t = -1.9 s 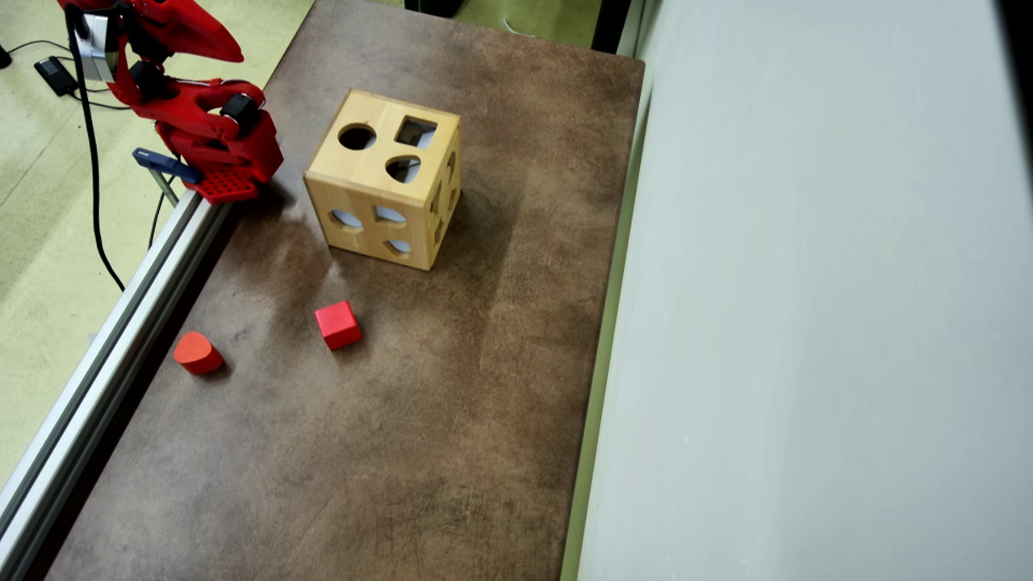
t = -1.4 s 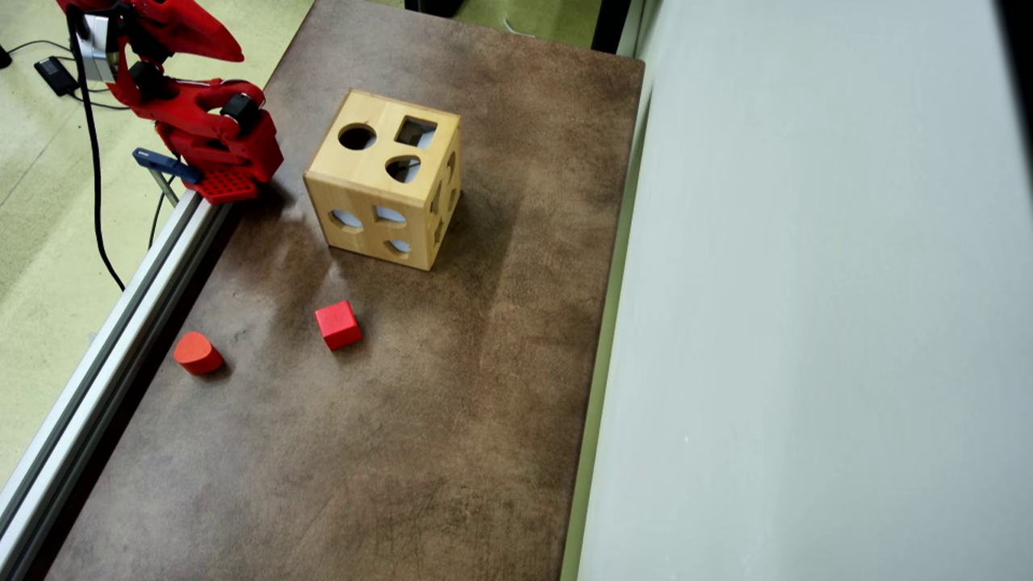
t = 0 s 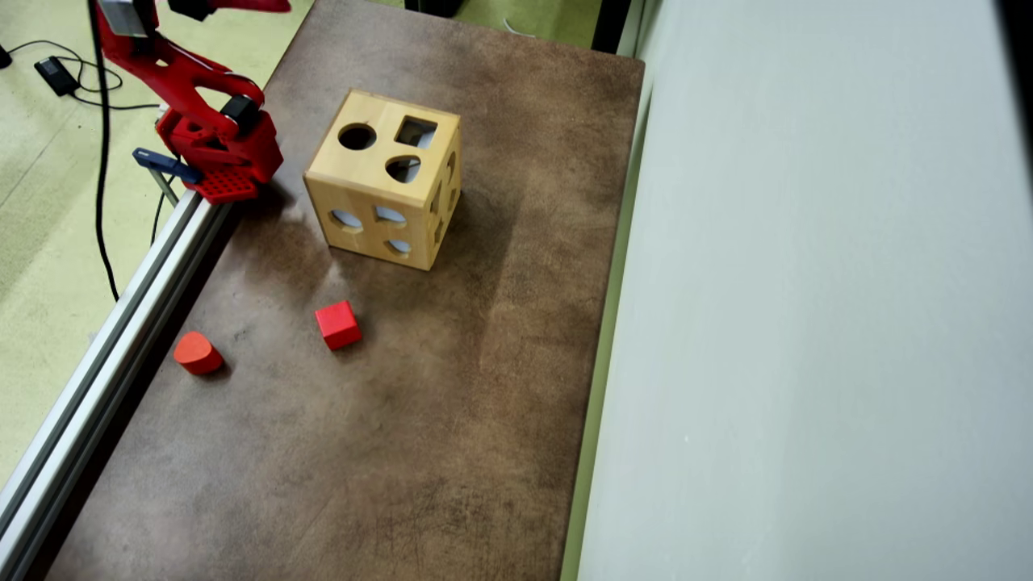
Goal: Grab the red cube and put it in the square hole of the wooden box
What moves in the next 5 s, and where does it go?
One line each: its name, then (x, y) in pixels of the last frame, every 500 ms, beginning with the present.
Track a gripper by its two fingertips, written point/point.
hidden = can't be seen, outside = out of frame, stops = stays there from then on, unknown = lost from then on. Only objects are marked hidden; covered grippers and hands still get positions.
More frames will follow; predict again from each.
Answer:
gripper: (310, 35)/(311, 33) (258, 286)/(259, 285) (304, 312)/(305, 311) (348, 330)/(347, 328) (333, 307)/(333, 306) (330, 303)/(330, 301) (331, 318)/(331, 301) (312, 329)/(315, 290) (320, 332)/(321, 293) (331, 327)/(329, 288) (331, 327)/(329, 293)

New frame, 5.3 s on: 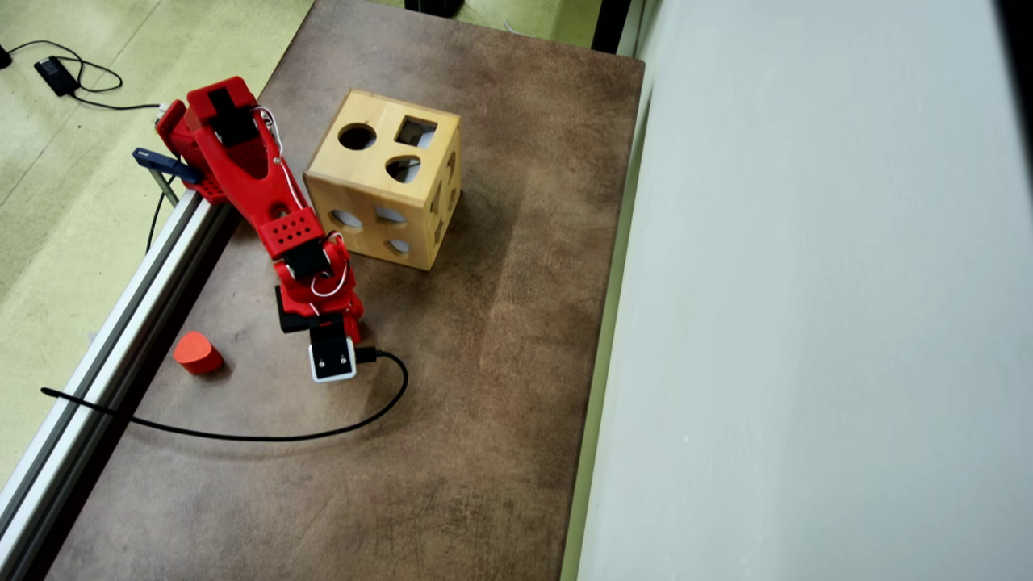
red cube: (339, 324) (329, 314) (309, 242) (340, 146) (384, 129) (411, 124) (413, 122) (413, 124) hidden hidden hidden
gripper: (331, 328)/(330, 306) (329, 329)/(333, 307) (299, 242)/(318, 225) (346, 145)/(362, 127) (386, 144)/(400, 127) (405, 122)/(416, 104) (406, 123)/(416, 105) (406, 123)/(416, 105) (398, 122)/(417, 90) (298, 12)/outside (252, 33)/outside

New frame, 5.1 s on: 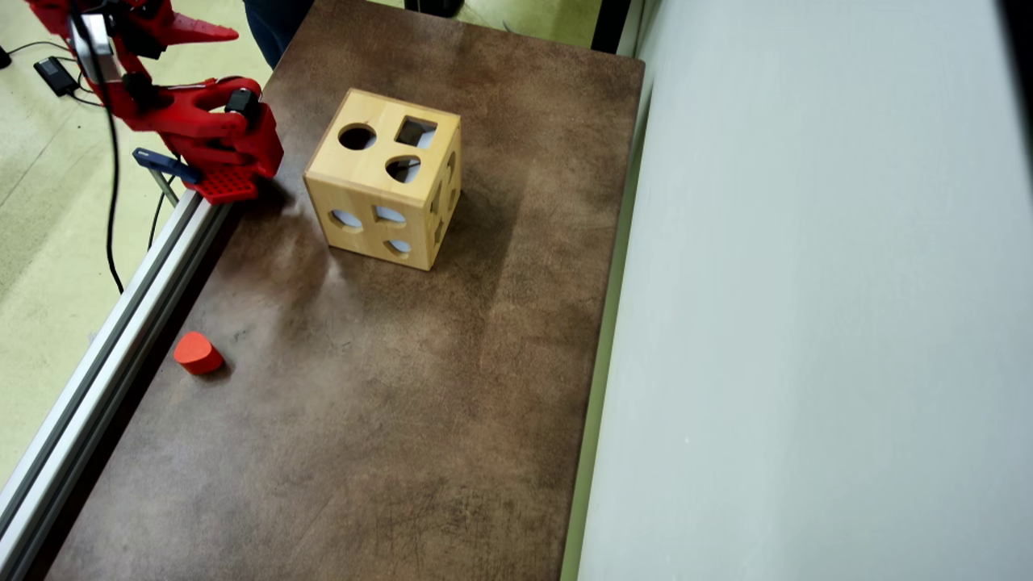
gripper: (248, 41)/(265, 1) (253, 65)/(274, 35) (251, 64)/(252, 63) stops

